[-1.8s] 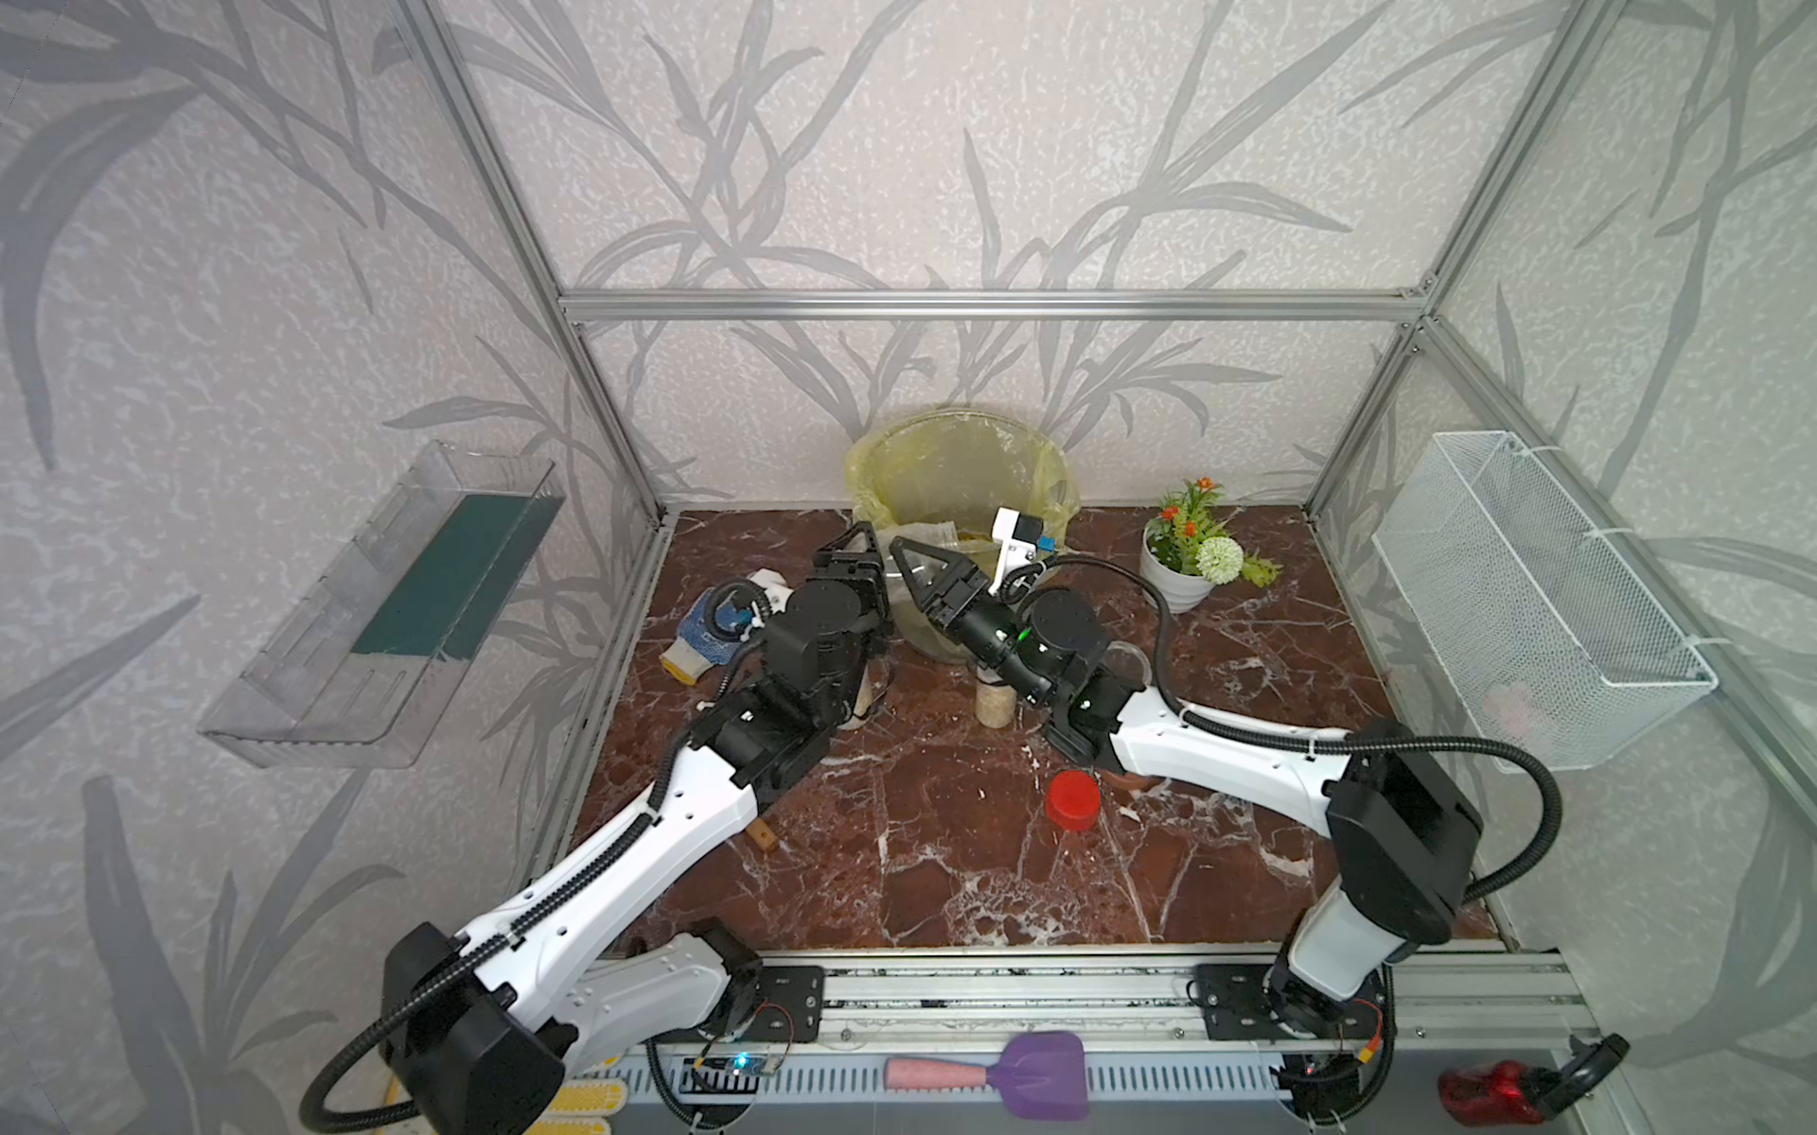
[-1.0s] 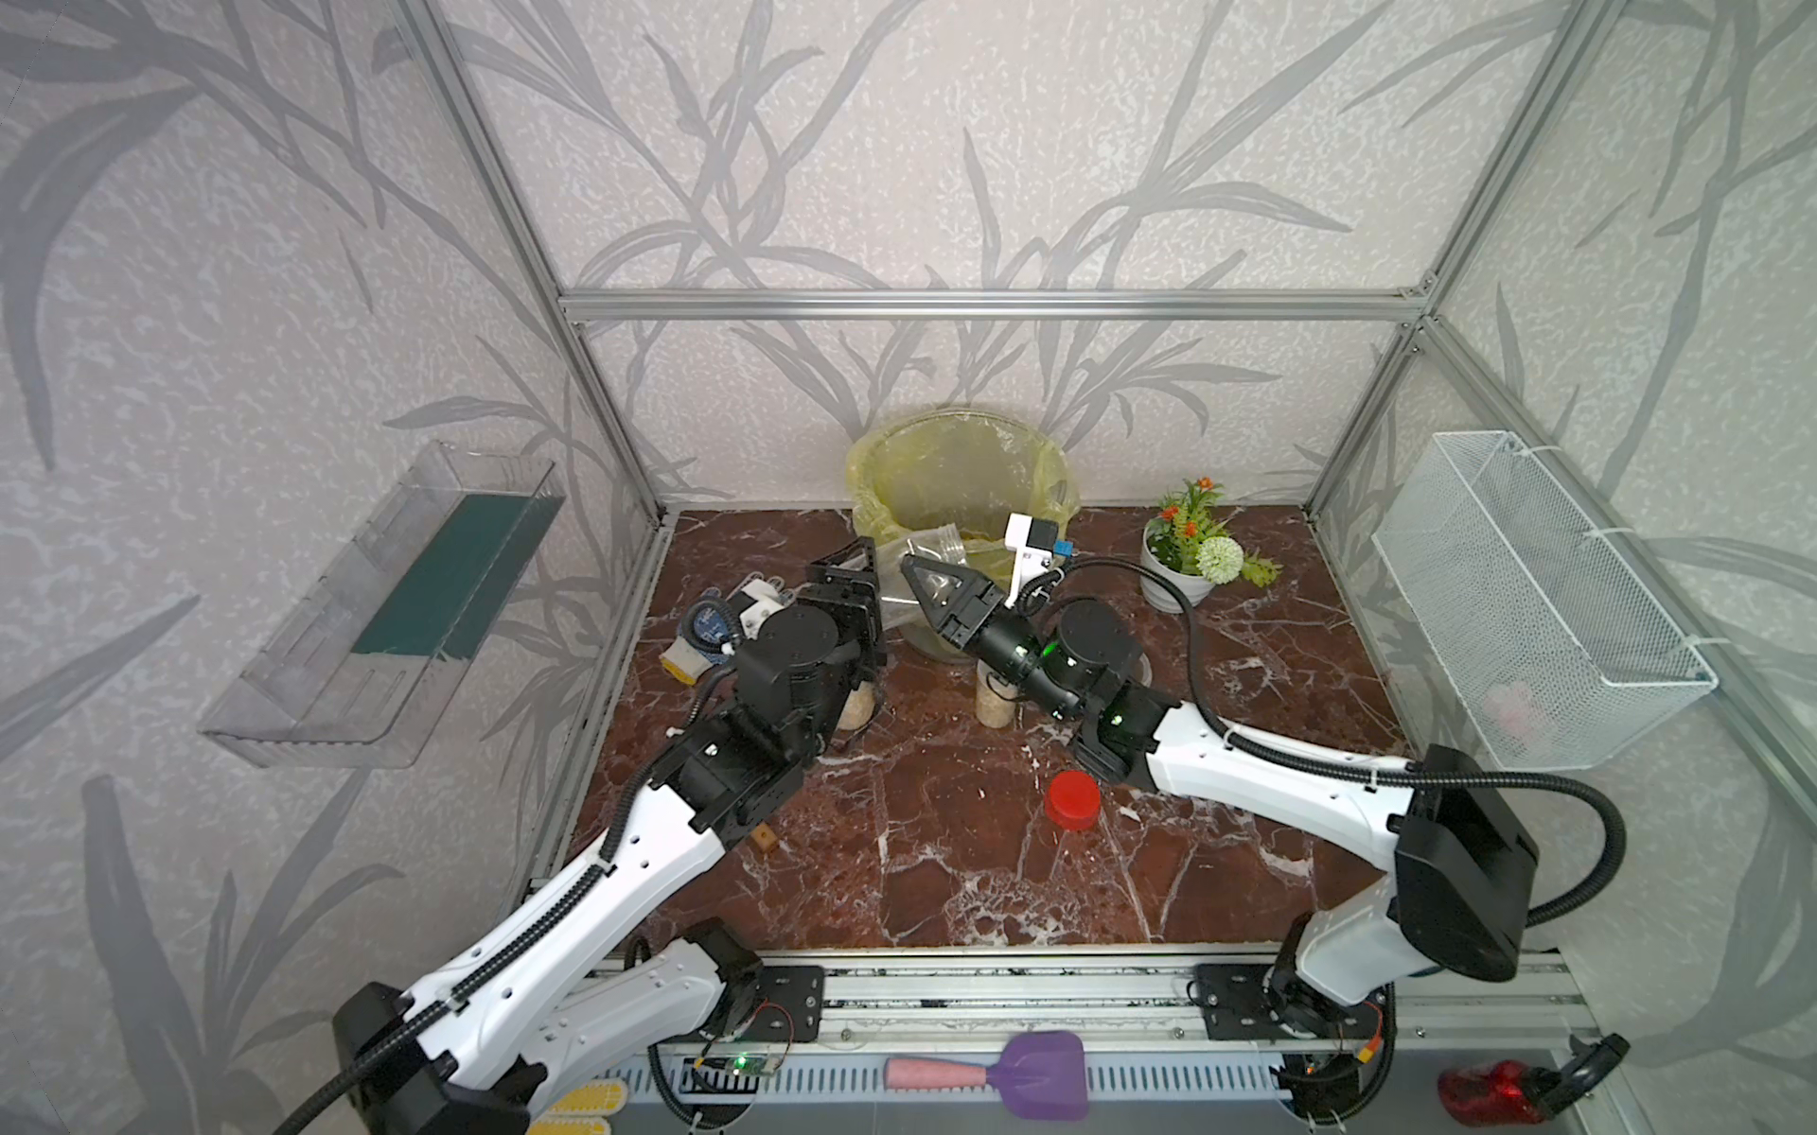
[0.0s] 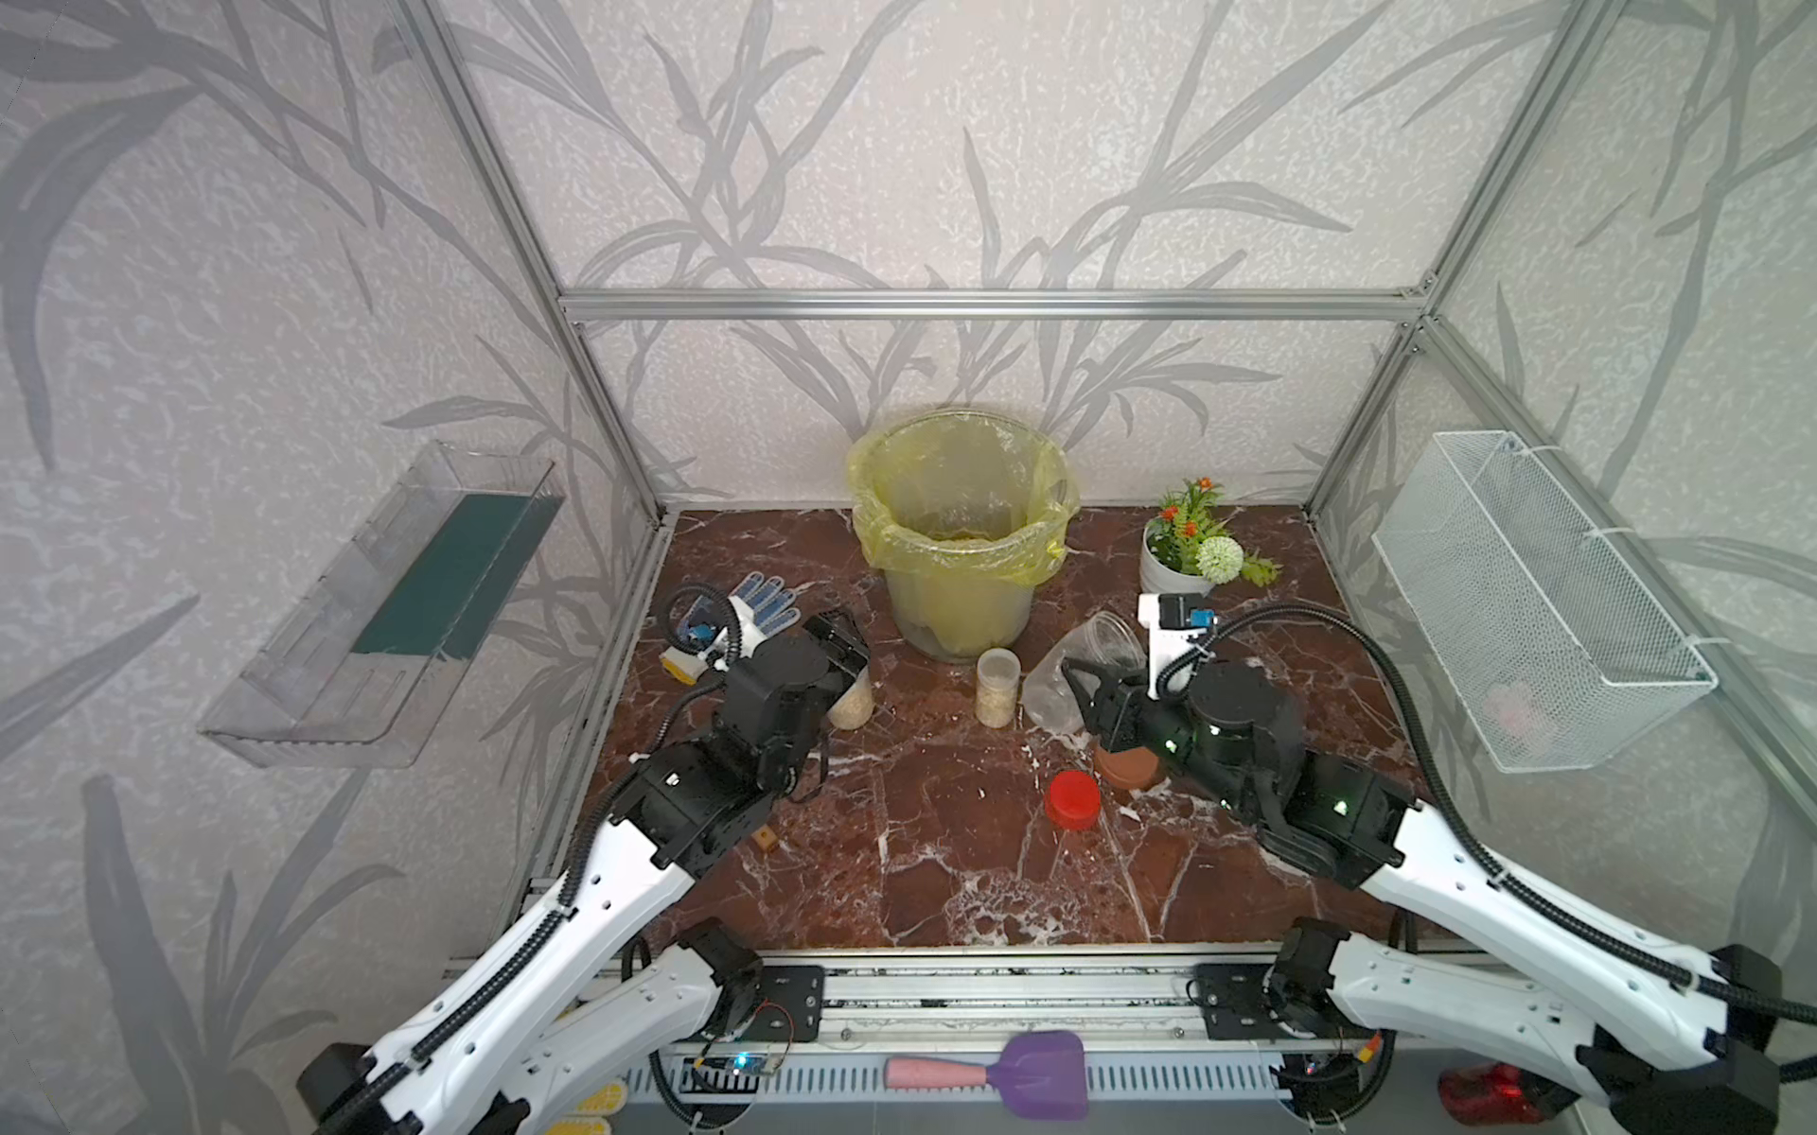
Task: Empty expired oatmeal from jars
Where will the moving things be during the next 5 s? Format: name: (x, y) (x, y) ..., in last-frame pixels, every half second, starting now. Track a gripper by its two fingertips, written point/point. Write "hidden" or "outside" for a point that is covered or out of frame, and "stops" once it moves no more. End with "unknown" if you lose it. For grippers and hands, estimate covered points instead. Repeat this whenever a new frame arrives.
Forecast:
large clear jar: (1082, 675) (1056, 707) (1048, 718) stops
left gripper: (835, 610)/(866, 650) (829, 668)/(863, 708) (826, 684)/(858, 727) (828, 690)/(859, 735) (832, 695)/(863, 741) (836, 698)/(866, 745) stops
right gripper: (1065, 664)/(1110, 692) (1033, 710)/(1081, 707) (1027, 718)/(1076, 718) (1021, 720)/(1074, 720) (1019, 724)/(1073, 722) (1021, 729)/(1073, 725) (1023, 734)/(1075, 727) (1025, 739)/(1079, 728) (1027, 744)/(1083, 729) (1020, 727)/(1074, 726) (1004, 690)/(1052, 721)

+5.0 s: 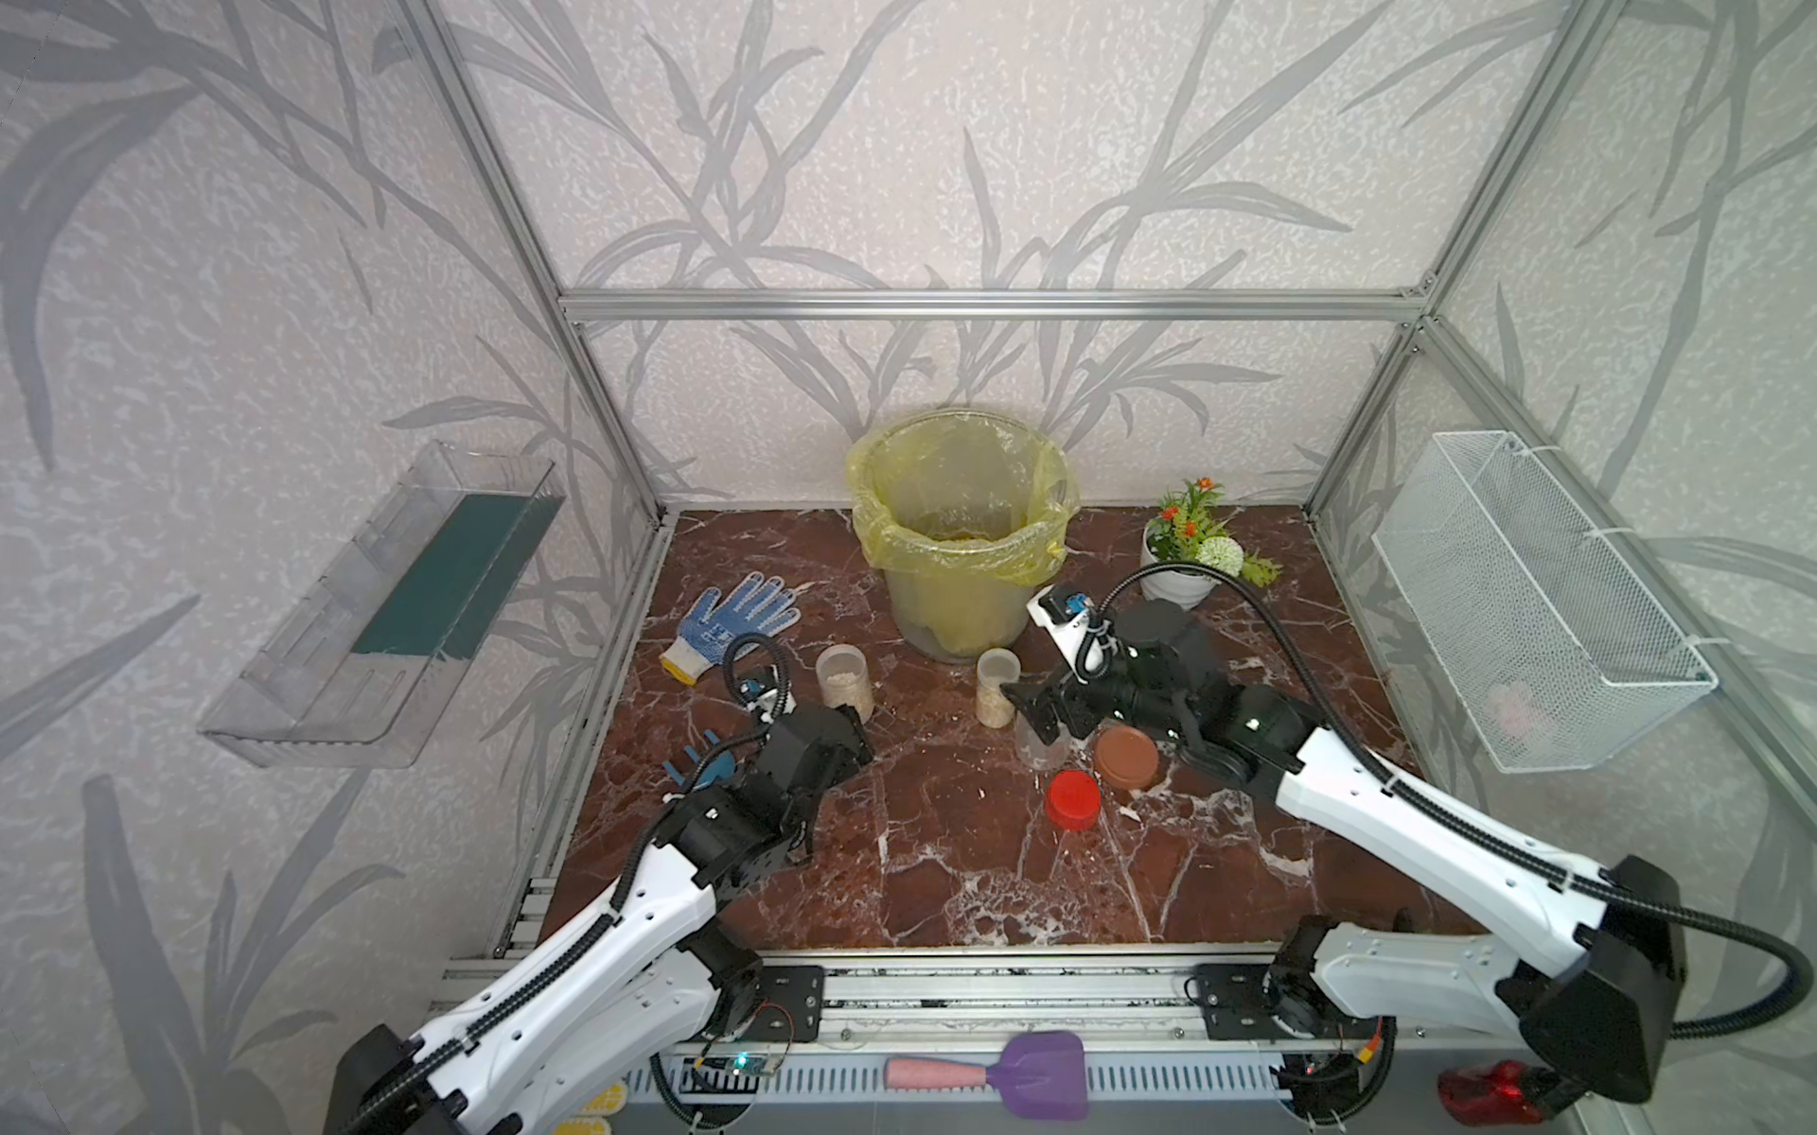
small oatmeal jar with white lid: (996, 687) (996, 687) (996, 687) (996, 687) (995, 686) (991, 685) (1002, 687) (1062, 682) (1087, 667) stops
left gripper: (843, 707)/(872, 755) (843, 708)/(867, 758) (843, 710)/(863, 761) (843, 712)/(863, 764) (846, 712)/(864, 766) (858, 708)/(871, 764) (891, 698)/(894, 755) (962, 692)/(947, 736) (1033, 701)/(1008, 729) (1053, 684)/(1039, 720) (1073, 667)/(1070, 710)
right gripper: (1005, 690)/(1053, 721) (986, 693)/(1031, 719) (969, 693)/(1013, 716) (966, 680)/(1011, 702) (971, 674)/(1014, 695) (969, 670)/(1014, 691) (982, 667)/(1028, 695) (1046, 656)/(1094, 685) (1076, 636)/(1127, 670) (1082, 630)/(1129, 665) (1087, 624)/(1131, 660)

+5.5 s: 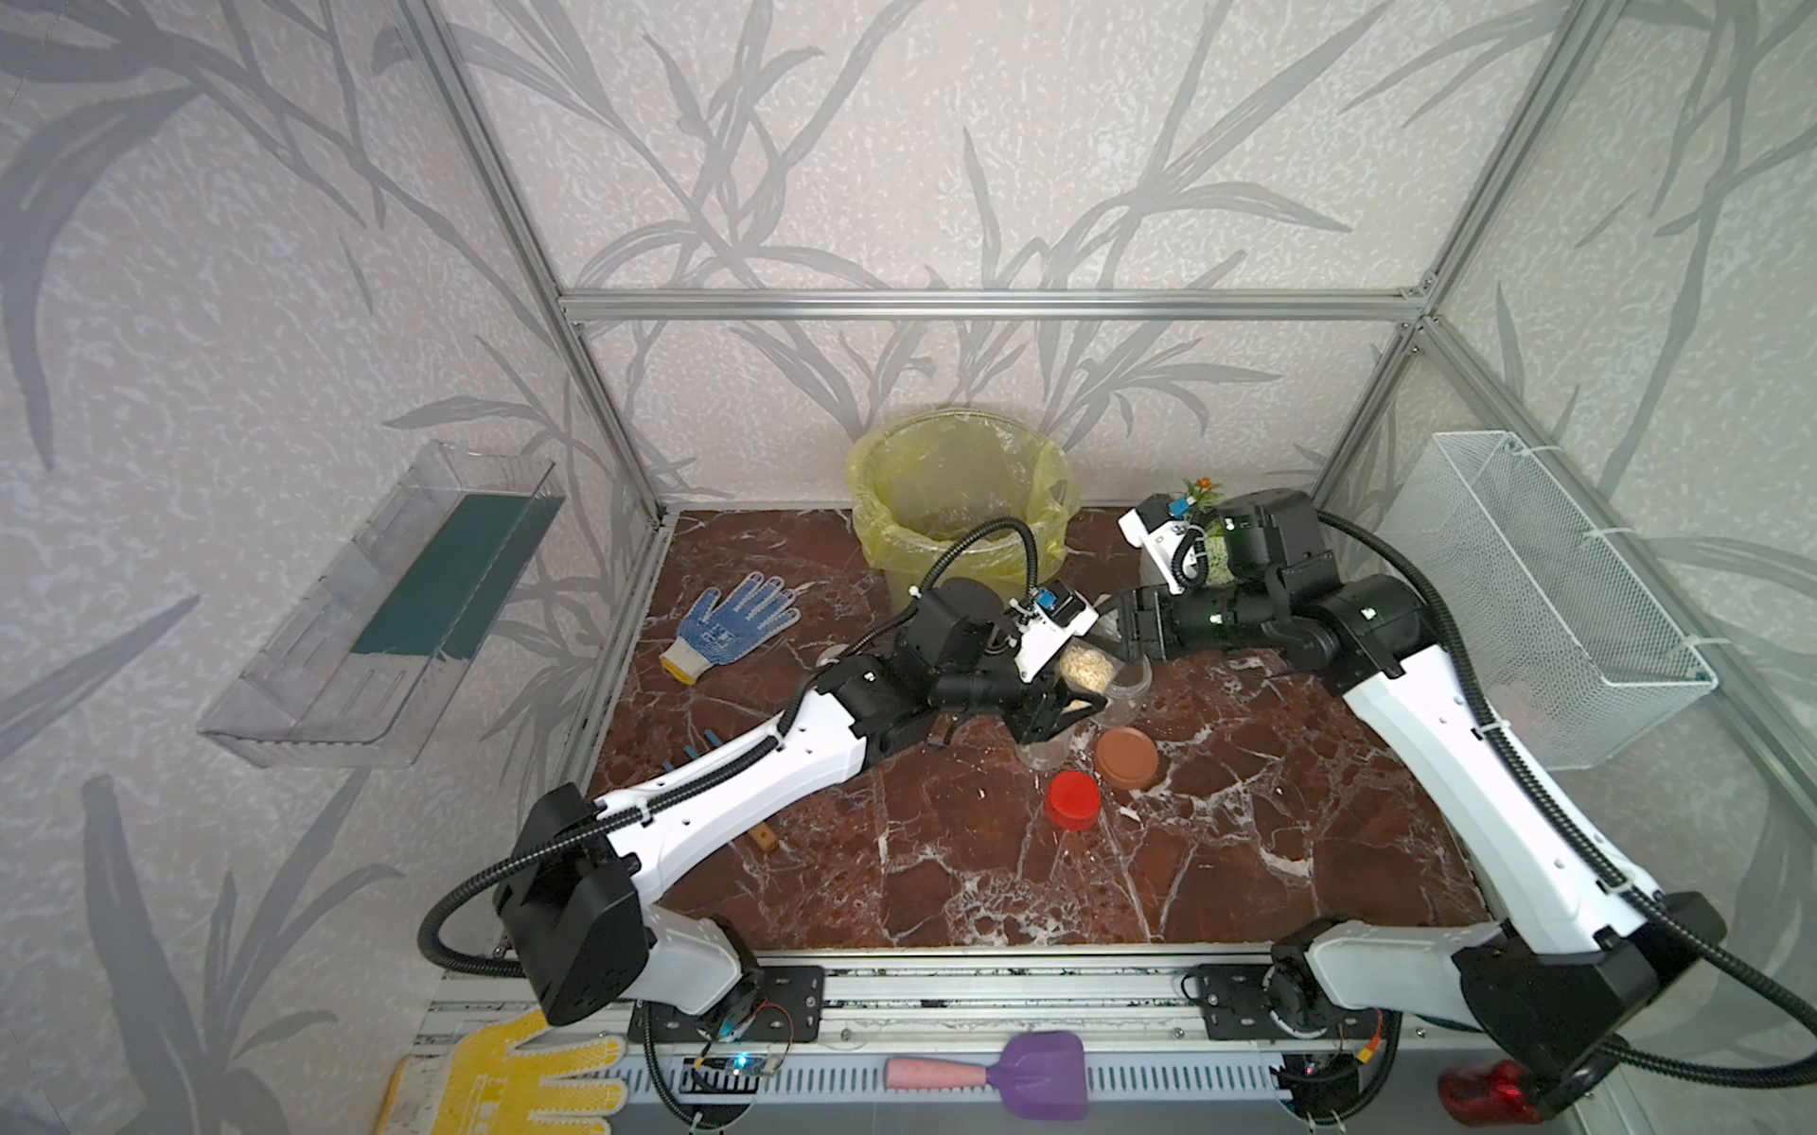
small oatmeal jar with white lid: (1099, 655) (1086, 636) (1081, 631) (1079, 637) (1079, 638) (1079, 638) (1076, 642) (1060, 656) (1053, 657) (1046, 646) (1026, 628)
left gripper: (1093, 650)/(1101, 701) (1069, 634)/(1084, 678) (1058, 631)/(1075, 669) (1059, 635)/(1076, 672) (1059, 636)/(1076, 672) (1059, 636)/(1076, 672) (1056, 638)/(1073, 678) (1044, 648)/(1061, 700) (1038, 649)/(1059, 705) (1029, 641)/(1054, 694) (1004, 626)/(1028, 674)
right gripper: (1093, 619)/(1133, 655) (1122, 610)/(1152, 645) (1133, 597)/(1155, 629) (1095, 593)/(1125, 622) (1078, 600)/(1116, 624) (1074, 604)/(1112, 628) (1077, 607)/(1104, 633) (1067, 615)/(1078, 645) (1070, 613)/(1064, 651) (1082, 612)/(1067, 654) (1086, 606)/(1091, 634)

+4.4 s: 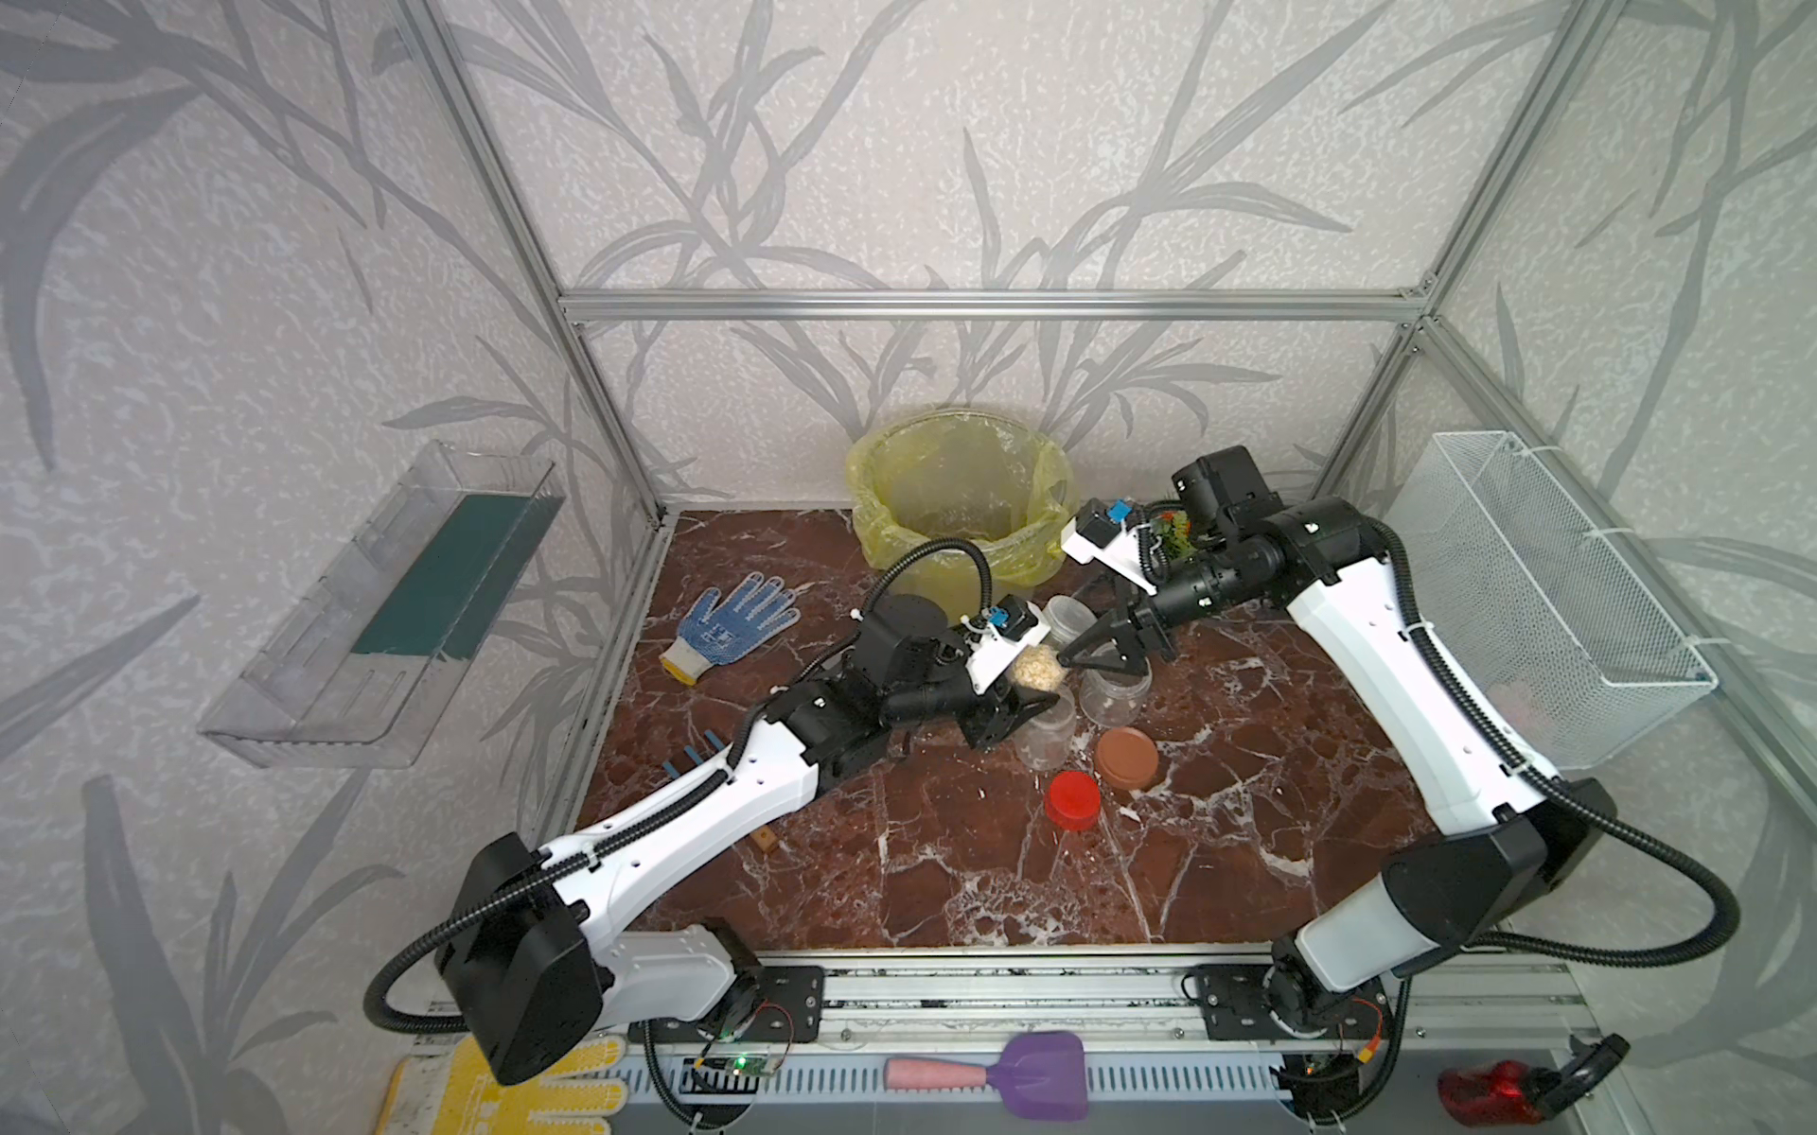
small oatmeal jar with white lid: (1050, 650) (1030, 631) (1019, 621) (1022, 627) (1022, 632) (1022, 633) (1015, 644) (1014, 653) (1013, 665) stops
left gripper: (1033, 644)/(1059, 698) (1009, 629)/(1033, 678) (996, 621)/(1016, 667) (999, 627)/(1016, 670) (999, 632)/(1016, 674) (999, 633)/(1016, 675) (995, 640)/(1014, 687) (996, 647)/(1023, 697) (996, 656)/(1027, 710) stops
right gripper: (1082, 613)/(1062, 658) (1085, 607)/(1086, 638) (1082, 599)/(1096, 621) (1031, 585)/(1070, 599) (1012, 587)/(1056, 601) (1012, 596)/(1056, 613) (1009, 608)/(1049, 627) (1019, 606)/(1033, 639) (1030, 607)/(1026, 657) (1026, 607)/(1030, 665) (1032, 613)/(1033, 671)

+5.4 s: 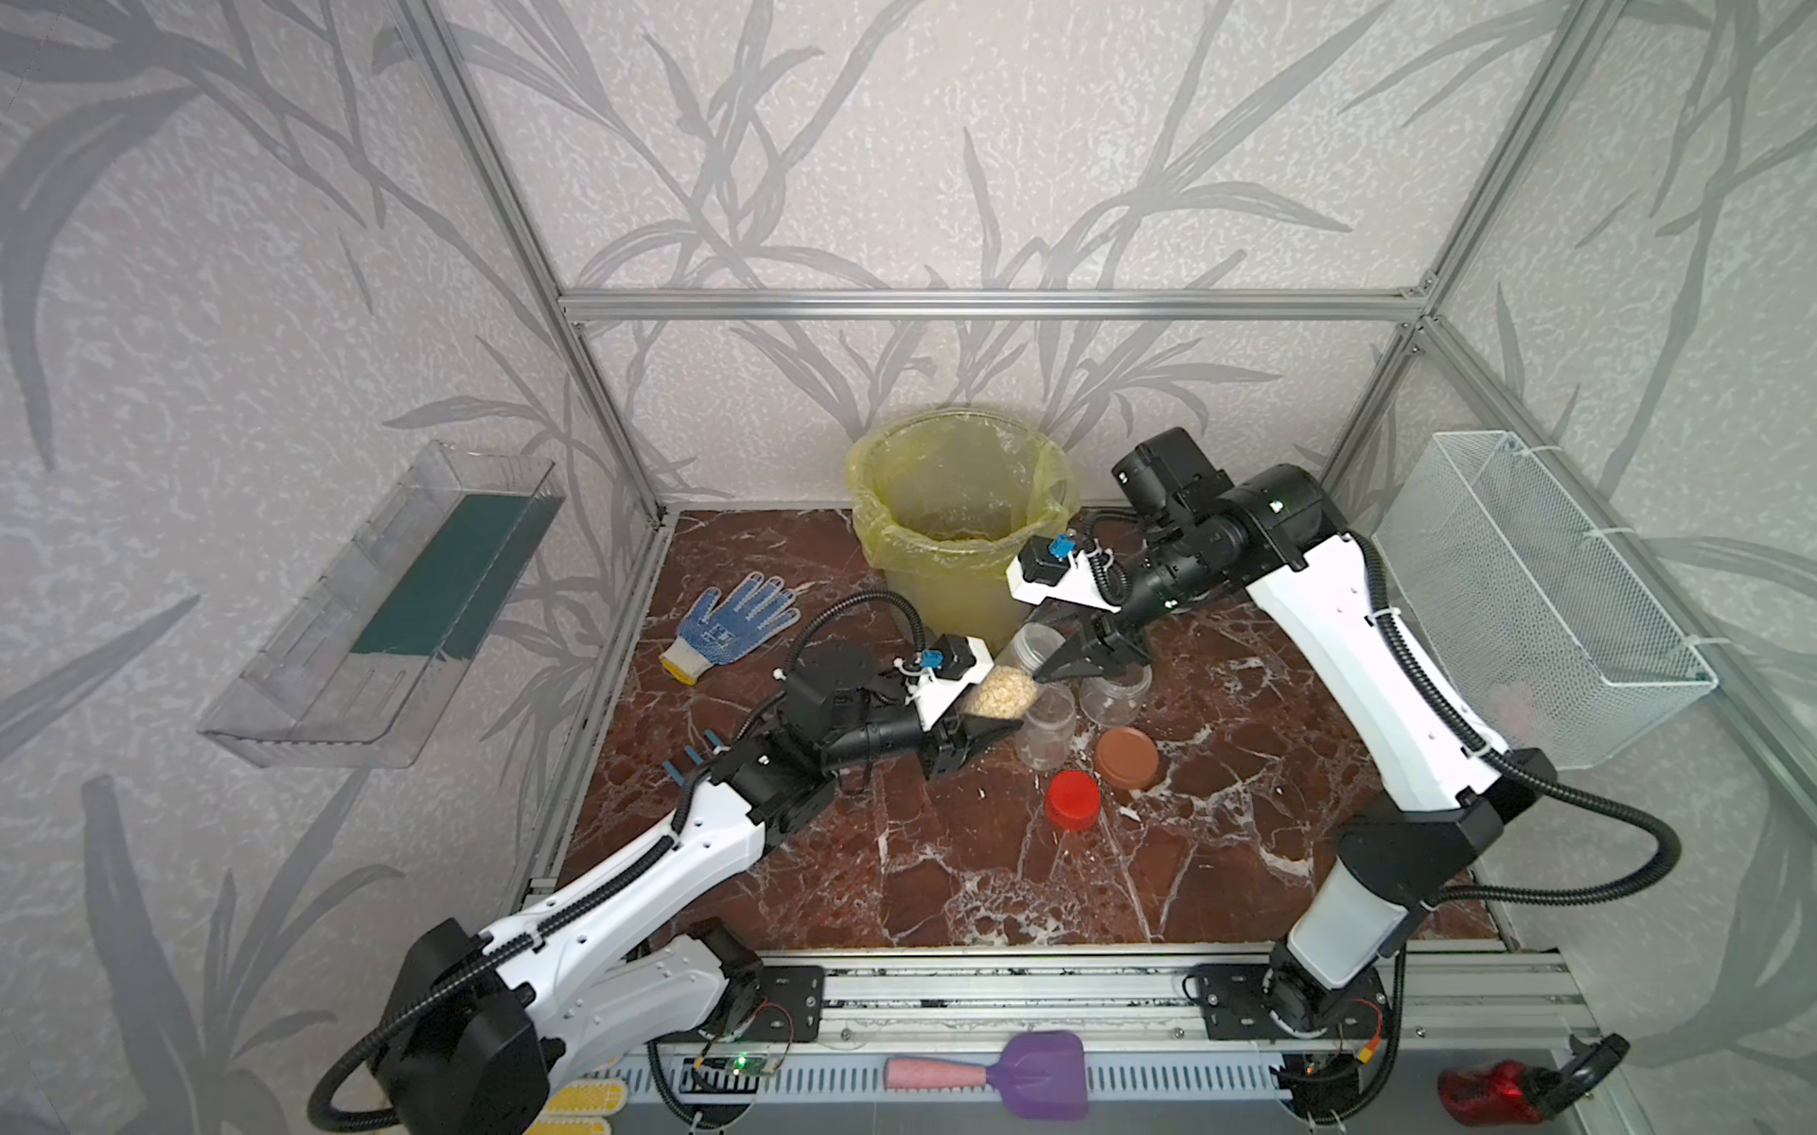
small oatmeal jar with white lid: (1014, 678) (1014, 687) (1006, 670) (999, 661) (989, 645) (983, 634) (986, 636) (988, 638) (988, 638) (990, 636) (998, 628)
left gripper: (988, 667)/(1022, 724) (988, 675)/(1019, 735) (980, 660)/(1013, 718) (973, 652)/(1006, 709) (962, 641)/(993, 693) (955, 634)/(985, 681) (957, 636)/(985, 681) (960, 636)/(985, 681) (960, 636)/(985, 681) (962, 632)/(989, 678) (973, 622)/(1004, 671)
right gripper: (1039, 619)/(1036, 675) (1036, 630)/(1036, 684) (1062, 628)/(1045, 686) (1073, 620)/(1053, 679) (1067, 607)/(1061, 647) (1036, 596)/(1054, 615) (993, 590)/(1035, 602) (979, 602)/(1027, 613) (977, 605)/(1024, 616) (981, 604)/(1024, 615) (1001, 593)/(1032, 608)

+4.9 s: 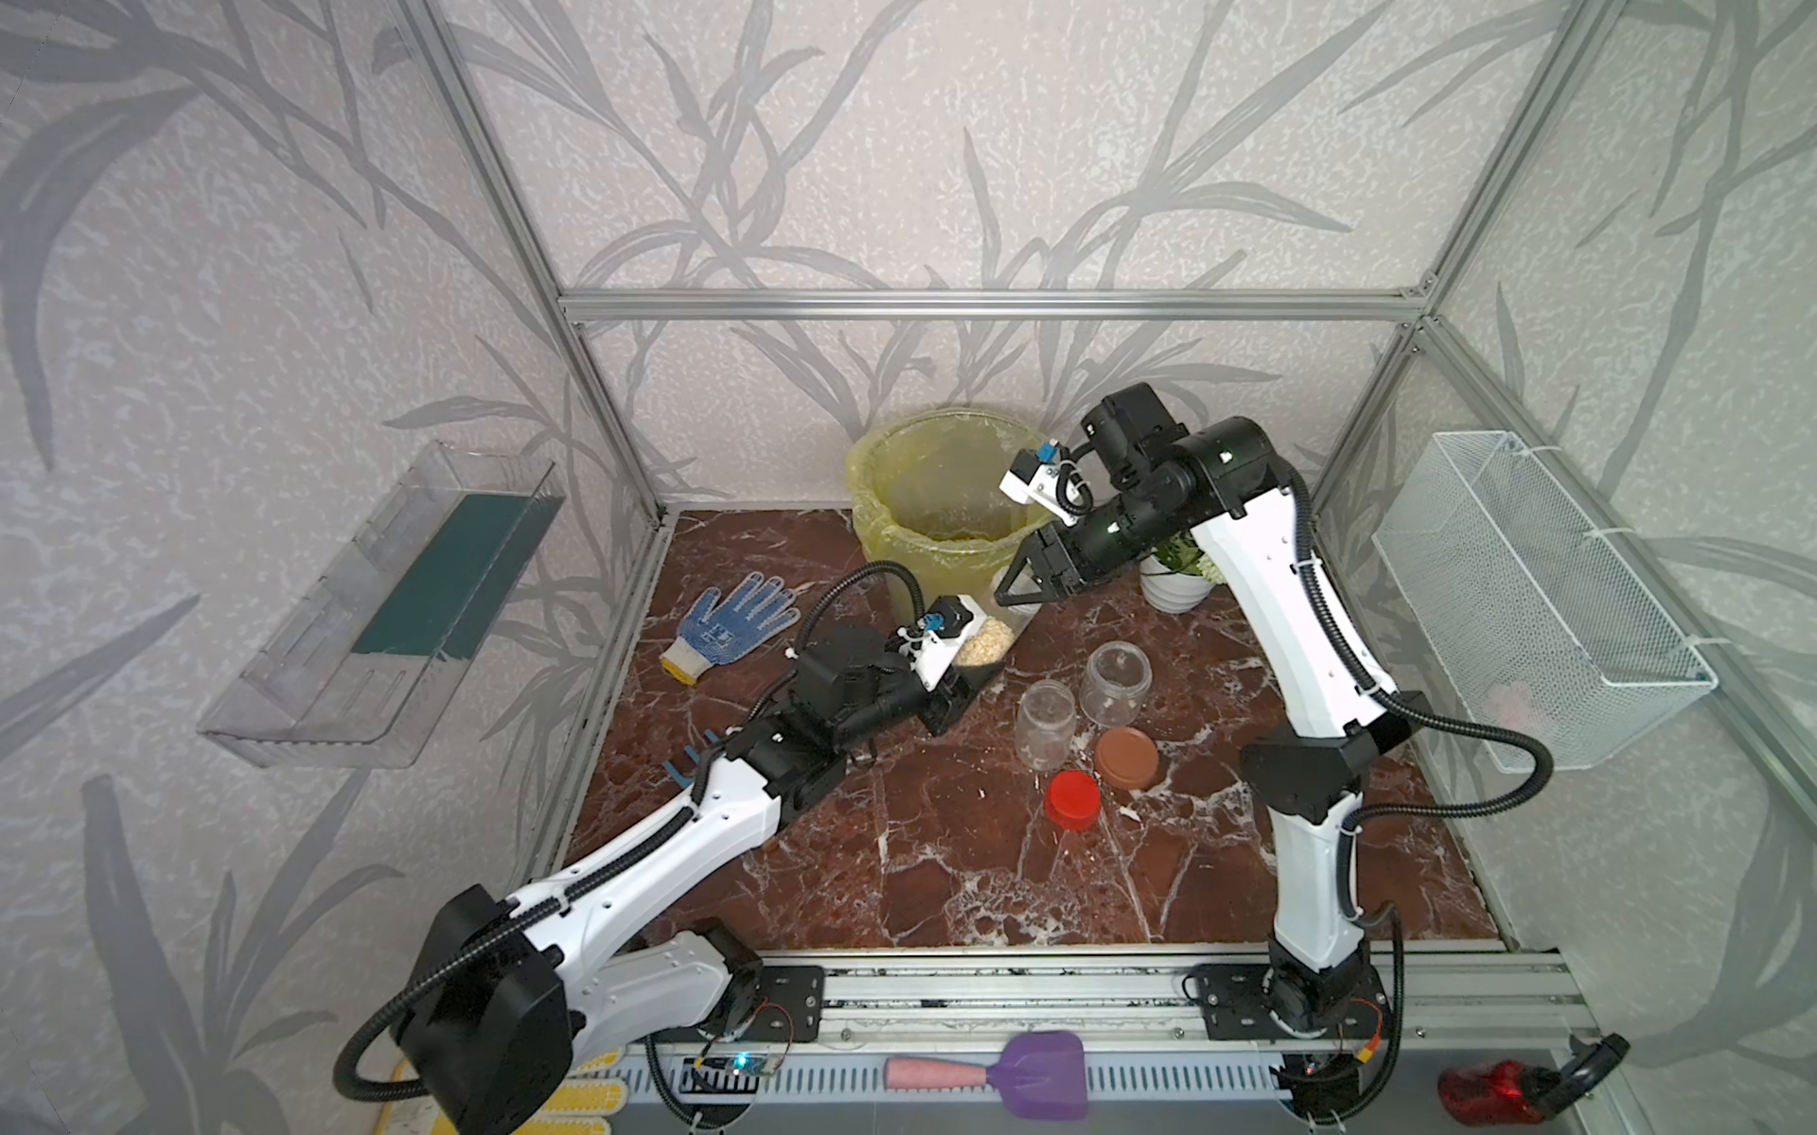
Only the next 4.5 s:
left gripper: (971, 619)/(1002, 667) (980, 635)/(1013, 686) stops
right gripper: (996, 593)/(1033, 602) (1020, 595)/(1028, 632) (1033, 596)/(1026, 650) (1033, 596)/(1029, 652) (1035, 595)/(1033, 652) (1043, 590)/(1042, 647) (1051, 589)/(1060, 636) (1047, 597)/(1075, 623) (1016, 609)/(1051, 629) (1002, 612)/(1041, 632)

